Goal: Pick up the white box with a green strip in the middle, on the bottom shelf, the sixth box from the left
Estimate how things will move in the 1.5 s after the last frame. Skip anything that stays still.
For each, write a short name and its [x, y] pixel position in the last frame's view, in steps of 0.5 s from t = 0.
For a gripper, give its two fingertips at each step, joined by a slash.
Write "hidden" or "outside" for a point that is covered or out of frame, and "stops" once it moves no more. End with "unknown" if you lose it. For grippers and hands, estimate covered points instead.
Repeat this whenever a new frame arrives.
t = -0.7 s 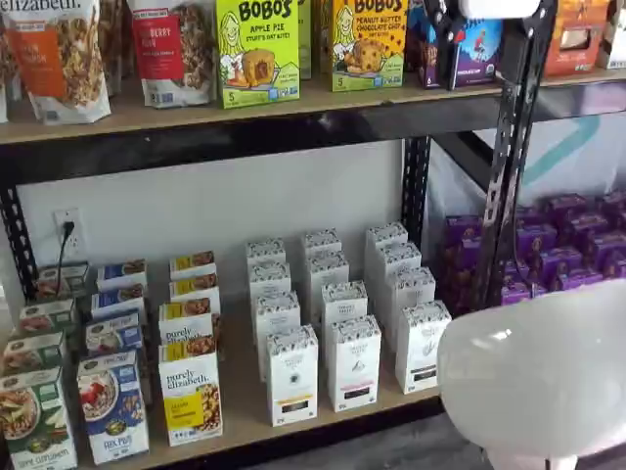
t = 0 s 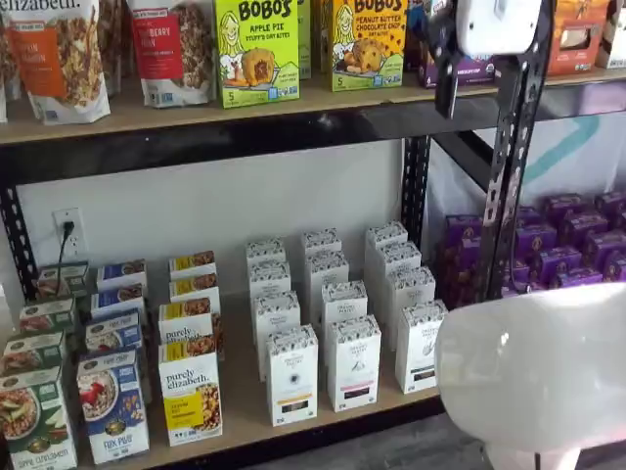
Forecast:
white gripper with black fingers: [446, 118]/[508, 114] [440, 184]/[493, 177] [422, 236]/[471, 229] [403, 289]/[448, 281]

